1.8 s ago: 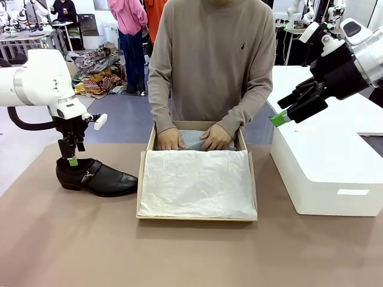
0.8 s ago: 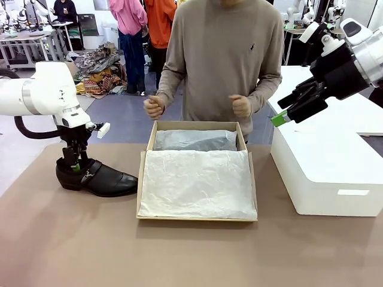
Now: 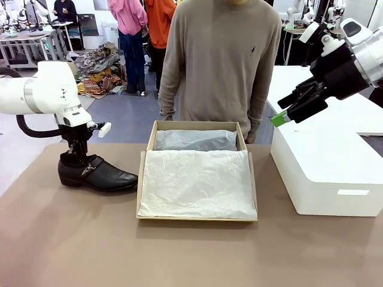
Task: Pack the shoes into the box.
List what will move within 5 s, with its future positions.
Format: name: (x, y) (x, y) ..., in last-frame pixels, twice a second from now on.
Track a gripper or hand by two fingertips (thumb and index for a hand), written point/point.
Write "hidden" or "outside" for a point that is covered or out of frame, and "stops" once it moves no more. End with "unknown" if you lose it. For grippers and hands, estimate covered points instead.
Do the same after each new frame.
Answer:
black leather shoe: (97, 173) (96, 174) (89, 156) (80, 136) (80, 132) (92, 126) (104, 120) (112, 117) (120, 115) (129, 111) (141, 110)
robot's left gripper: (82, 170)/(85, 166) (82, 168)/(82, 167) (73, 155)/(74, 155) (58, 136)/(58, 135) (60, 132)/(60, 132) (62, 134)/(62, 133) (86, 123)/(85, 123) (105, 118)/(104, 118) (105, 120)/(104, 120) (121, 114)/(120, 114) (144, 113)/(143, 113)

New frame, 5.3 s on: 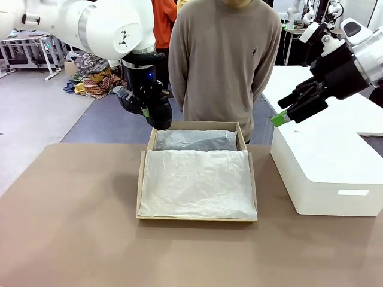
black leather shoe: (146, 109) (145, 110) (166, 115) (174, 119) (178, 121) (184, 123) (193, 125) (197, 129) (199, 133) (197, 137) (195, 141)
robot's left gripper: (149, 113)/(148, 114) (149, 114)/(148, 115) (175, 120)/(175, 121) (192, 127)/(192, 128) (193, 128)/(193, 128) (197, 128)/(196, 129) (208, 129)/(208, 129) (218, 132)/(218, 132) (218, 137)/(218, 137) (215, 141)/(215, 141) (214, 147)/(213, 147)

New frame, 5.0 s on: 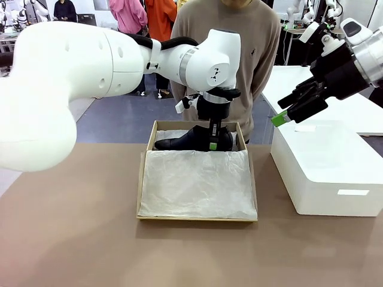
black leather shoe: (195, 141) (196, 141) (195, 154) (195, 154) (195, 154) (195, 154) (195, 154) (195, 154) (195, 154) (197, 153) (199, 152)
hand on the right: outside outside outside outside outside outside outside (245, 135)/(247, 140) (220, 136)/(222, 147) (205, 143)/(212, 152) (206, 147)/(213, 152)
robot's left gripper: (214, 147)/(213, 147) (215, 147)/(215, 147) (218, 136)/(217, 144) (215, 118)/(212, 132) (217, 119)/(214, 134) (217, 119)/(214, 134) (207, 110)/(193, 120) (173, 98)/(143, 99) (157, 99)/(126, 98) (162, 100)/(130, 99) (138, 95)/(115, 83)

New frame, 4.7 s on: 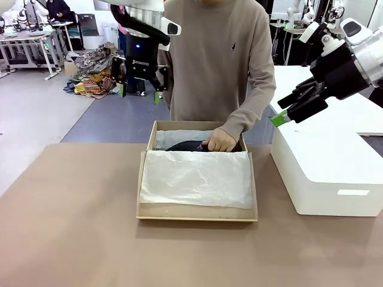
white tissue paper sheet: (196, 178) (196, 178) (196, 178) (198, 157) (198, 139) (197, 139) stops
hand on the left: outside outside outside outside (180, 115)/(173, 120) (179, 123)/(172, 128) (179, 129)/(173, 134) (178, 94)/(179, 102) outside outside outside
hand on the right: (202, 143)/(211, 151) (208, 149)/(214, 153) (207, 172)/(215, 185) (203, 153)/(211, 161) (203, 126)/(205, 131) (201, 117)/(204, 131) (200, 112)/(206, 132) (217, 94)/(223, 109) (236, 106)/(240, 114) (247, 143)/(250, 148) outside
robot's left gripper: (157, 102)/(127, 97) (126, 91)/(110, 77) (97, 104)/(100, 90) (93, 107)/(100, 93) (93, 107)/(100, 93) (92, 107)/(100, 98) (101, 108)/(102, 106) (101, 111)/(101, 111) (101, 111)/(101, 111) (106, 120)/(106, 120) (111, 134)/(111, 134)

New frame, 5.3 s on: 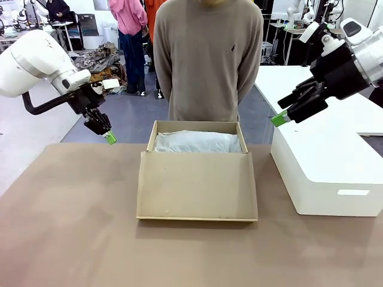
cardboard shoebox with hinged lid: (197, 172) (197, 172) (197, 172) (197, 172) (197, 172) (197, 172) (197, 172) (197, 171) (198, 170) (198, 166) (199, 157)
robot's left gripper: (114, 142)/(114, 142) (114, 142)/(114, 142) (118, 149)/(118, 149) (125, 163)/(125, 163) (133, 173)/(133, 173) (140, 177)/(140, 177) (144, 182)/(144, 182) (146, 184)/(146, 184) (147, 187)/(147, 187) (146, 183)/(146, 183) (146, 176)/(146, 176)

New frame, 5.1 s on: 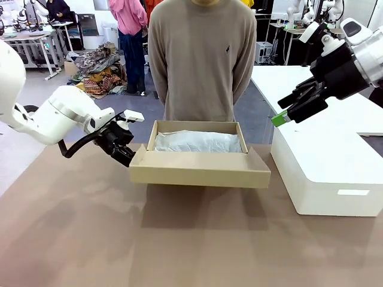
cardboard shoebox with hinged lid: (199, 155) (199, 143) (198, 131) (198, 138) (197, 146) (197, 150) stops
robot's left gripper: (146, 174)/(146, 174) (148, 160)/(148, 160) (150, 141)/(150, 141) (154, 127)/(154, 127) (153, 126)/(153, 126) (154, 126)/(154, 126) (154, 126)/(154, 126) (151, 116)/(151, 115) (149, 108)/(145, 105) (142, 115)/(135, 106) (141, 115)/(133, 103)
robot's right gripper: (280, 107)/(274, 122) (280, 107)/(274, 122) (280, 107)/(274, 122) (280, 107)/(274, 122) (280, 107)/(274, 122) (280, 107)/(274, 122) (280, 106)/(274, 122) (264, 103)/(256, 116) (242, 102)/(237, 107) (223, 106)/(222, 106) (220, 110)/(220, 110)

